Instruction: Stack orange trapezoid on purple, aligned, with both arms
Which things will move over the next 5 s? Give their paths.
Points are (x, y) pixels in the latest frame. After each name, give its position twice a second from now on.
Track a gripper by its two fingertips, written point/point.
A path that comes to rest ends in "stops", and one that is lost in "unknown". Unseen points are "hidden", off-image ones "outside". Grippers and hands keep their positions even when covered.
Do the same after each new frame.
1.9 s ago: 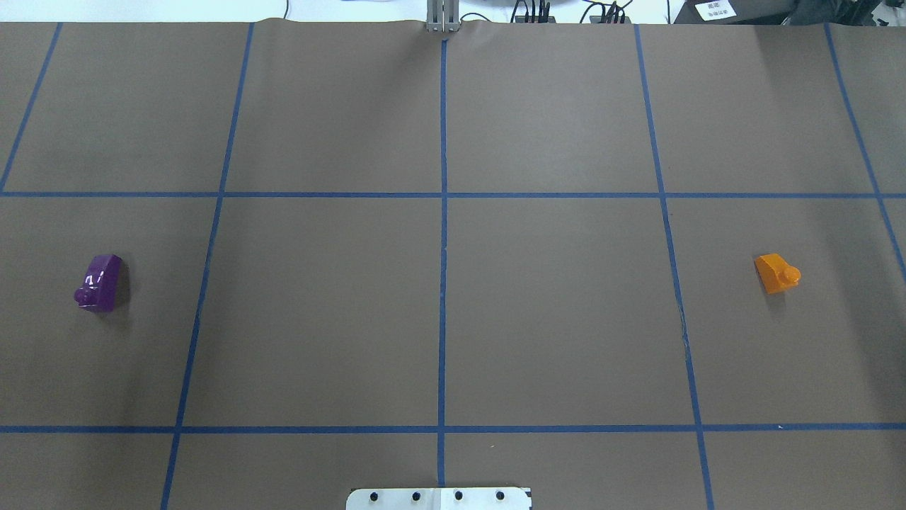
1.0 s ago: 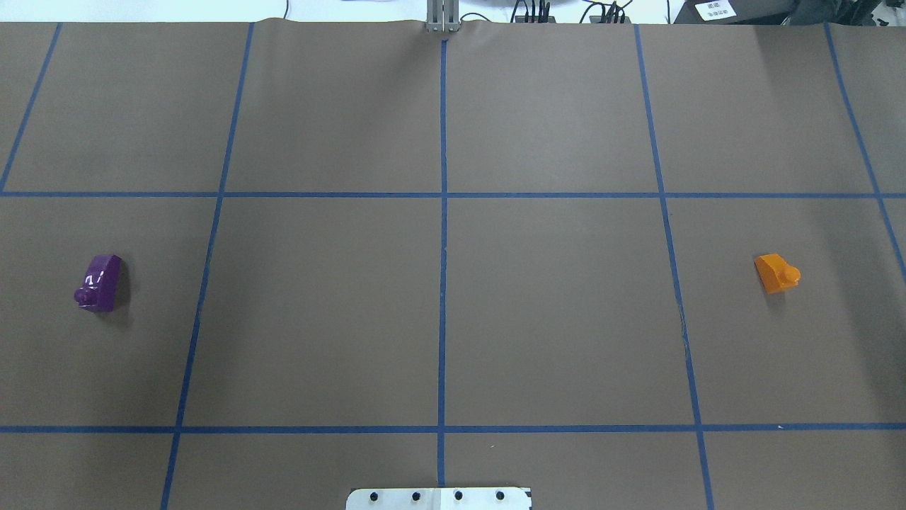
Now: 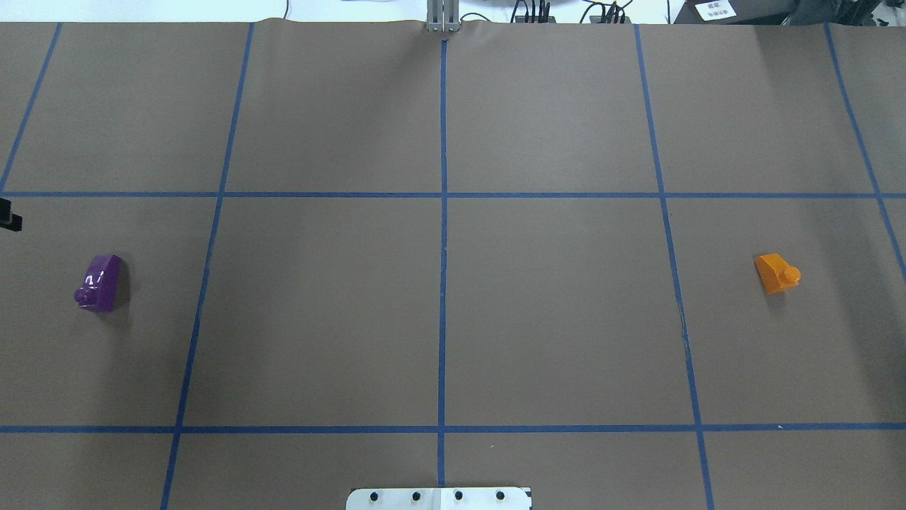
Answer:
purple trapezoid block: (99, 283) (99, 283) (107, 280) (116, 277) (125, 274) (246, 235) (383, 207) (440, 210) (448, 219) (448, 228) (448, 233)
robot's left gripper: outside/(17, 226) (43, 287)/(101, 280) (73, 292)/(129, 287) (84, 294)/(119, 292) (108, 289)/(129, 288) (223, 244)/(244, 246) (373, 213)/(392, 219) (430, 213)/(447, 220) (439, 225)/(457, 230) (438, 233)/(456, 238) (433, 236)/(459, 243)

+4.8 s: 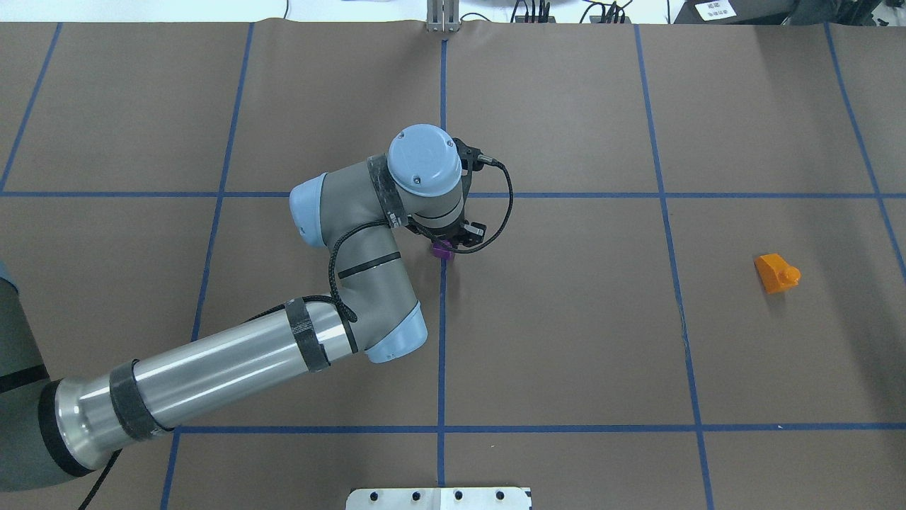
orange trapezoid block: (776, 273) (776, 273) (776, 273) (776, 273) (776, 273) (776, 273) (776, 273) (776, 273) (773, 271) (722, 241) (606, 206)
robot's left gripper: (437, 237)/(455, 242) (424, 222)/(472, 235) (413, 188)/(467, 199) (368, 172)/(428, 184) (324, 170)/(385, 183) (313, 173)/(372, 186) (311, 177)/(370, 189) (313, 180)/(372, 192) (313, 180)/(372, 192) (281, 175)/(340, 188) (144, 167)/(203, 185)
robot's right gripper: outside outside outside (840, 229)/(890, 230) (783, 268)/(832, 263) (758, 281)/(806, 274) (748, 279)/(793, 272) (752, 281)/(789, 276) (763, 282)/(781, 280) (714, 245)/(734, 243) (594, 208)/(615, 208)

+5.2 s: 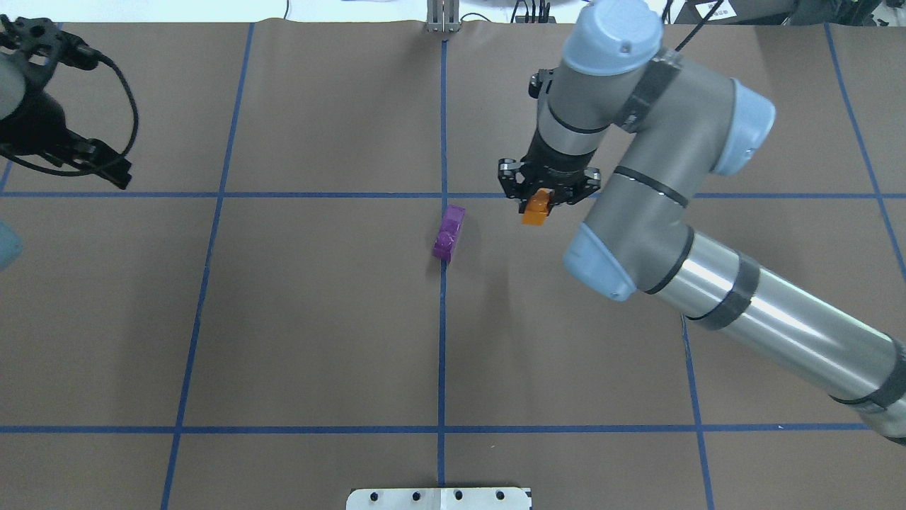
orange trapezoid block: (537, 205) (457, 213) (444, 221) stops
robot's left gripper: (66, 161)/(126, 182) outside/(38, 183) outside/(30, 186) outside/(25, 188) outside/(17, 193) outside/(13, 191) outside/(10, 190) outside/(5, 187) outside outside outside
robot's right gripper: (523, 209)/(544, 211) (442, 216)/(462, 221) (434, 223)/(453, 229) (435, 229)/(454, 235) (438, 230)/(457, 236) (435, 231)/(454, 237) (428, 230)/(459, 238) (409, 209)/(462, 225) (500, 176)/(561, 186) (720, 141)/(778, 138) (887, 144)/outside

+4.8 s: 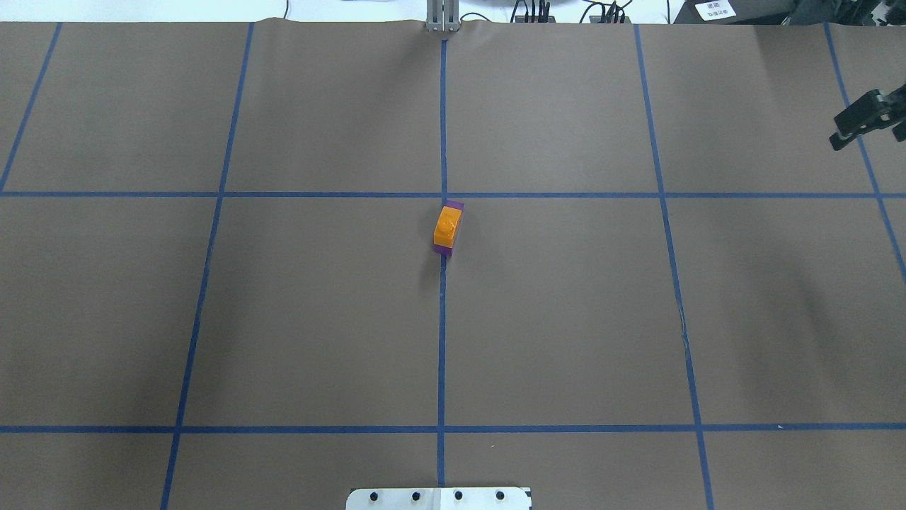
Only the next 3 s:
robot's right gripper: (831, 146)/(889, 138) outside outside outside outside outside outside

